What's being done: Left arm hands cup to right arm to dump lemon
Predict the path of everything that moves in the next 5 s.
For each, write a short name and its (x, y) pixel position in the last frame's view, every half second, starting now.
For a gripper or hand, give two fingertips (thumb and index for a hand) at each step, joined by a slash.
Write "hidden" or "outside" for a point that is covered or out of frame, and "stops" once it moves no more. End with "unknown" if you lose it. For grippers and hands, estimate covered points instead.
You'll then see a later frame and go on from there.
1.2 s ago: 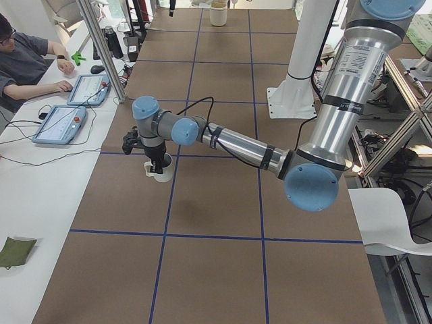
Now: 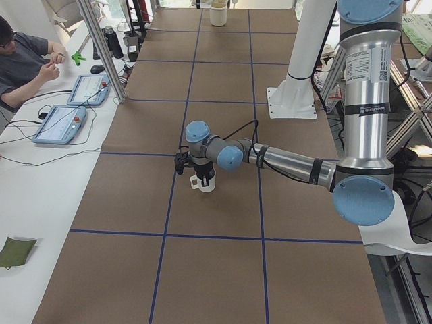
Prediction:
human hand on the right: (55, 61)/(58, 63) (53, 60)/(57, 63) (52, 59)/(55, 63) (50, 58)/(54, 62) (50, 58)/(54, 62) (49, 59)/(53, 62) (49, 59)/(53, 63) (49, 59)/(51, 62) stops
robot's left gripper: (207, 185)/(206, 184) (210, 187)/(210, 182) (203, 187)/(203, 170) (175, 179)/(179, 161) (145, 206)/(157, 186) (159, 244)/(172, 221) (167, 243)/(174, 219) (175, 230)/(180, 207) stops
robot's right gripper: (199, 6)/outside (199, 6)/outside (199, 6)/outside (200, 6)/outside (204, 6)/outside (211, 4)/outside (212, 3)/outside (212, 2)/outside (212, 5)/(213, 0) (211, 4)/outside (211, 0)/outside

